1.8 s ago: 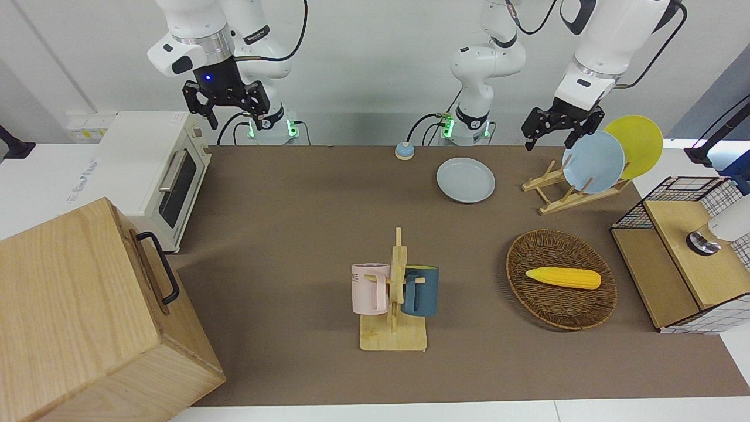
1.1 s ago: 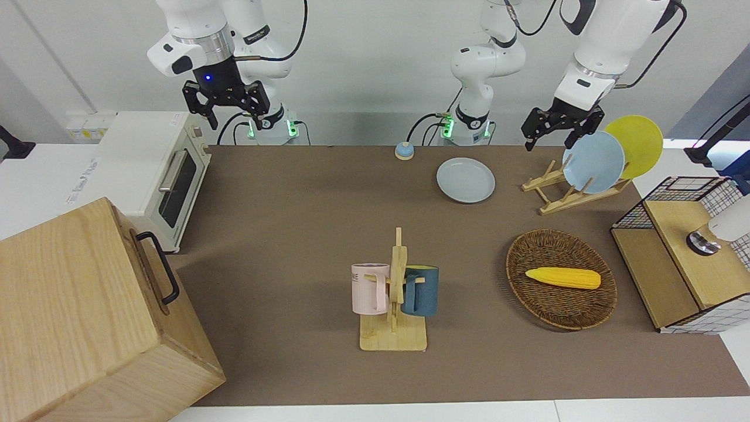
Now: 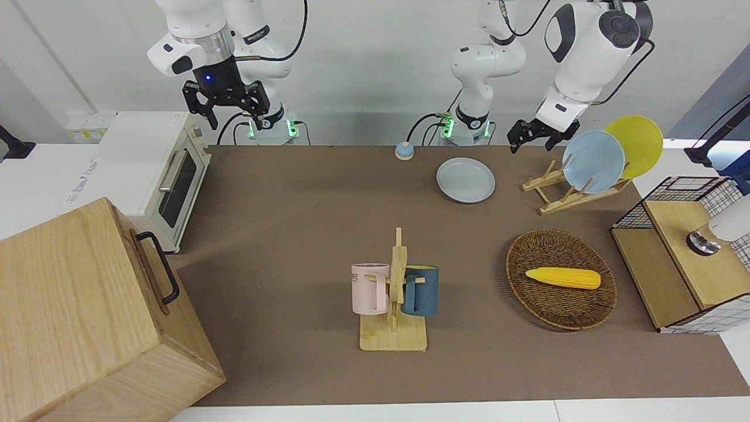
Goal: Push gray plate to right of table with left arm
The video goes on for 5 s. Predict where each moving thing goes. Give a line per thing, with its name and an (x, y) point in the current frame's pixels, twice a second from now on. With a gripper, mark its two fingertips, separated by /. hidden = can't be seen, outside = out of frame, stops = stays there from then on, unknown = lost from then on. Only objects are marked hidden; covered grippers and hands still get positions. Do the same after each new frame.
gray plate: (465, 179) (465, 179) (465, 179) (465, 179) (465, 179) (465, 179) (465, 179) (466, 179) (463, 179) (450, 181) (428, 183)
robot's left gripper: (514, 150)/(546, 148) (498, 157)/(526, 154) (493, 163)/(519, 159) (489, 167)/(513, 163) (485, 174)/(508, 170) (481, 177)/(504, 173) (481, 176)/(499, 173) (488, 175)/(490, 174) (488, 174)/(489, 174) (473, 175)/(474, 175) (447, 176)/(448, 176)

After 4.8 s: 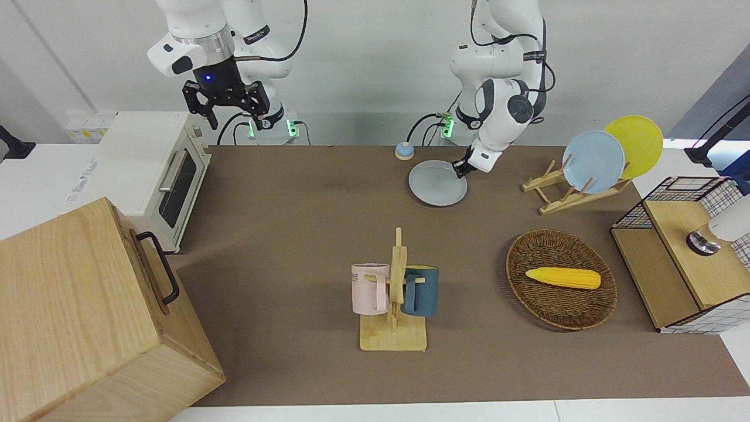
gray plate: (438, 183) (413, 184) (388, 185) (368, 187) (354, 191) (342, 197) (333, 201) stops
robot's left gripper: (459, 176)/(460, 176) (430, 175)/(431, 175) (408, 174)/(409, 174) (388, 179)/(389, 179) (374, 180)/(375, 180) (362, 184)/(362, 183) (353, 190)/(354, 190) (346, 191)/(361, 184) (359, 177)/(380, 167) (427, 179)/(453, 171) (494, 166)/(525, 163)

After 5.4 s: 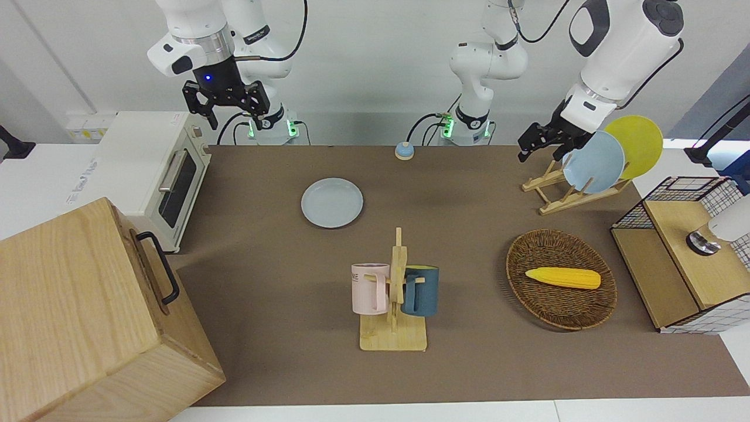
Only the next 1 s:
robot's left gripper: (522, 159)/(554, 158) (537, 156)/(572, 153) (540, 155)/(575, 151)

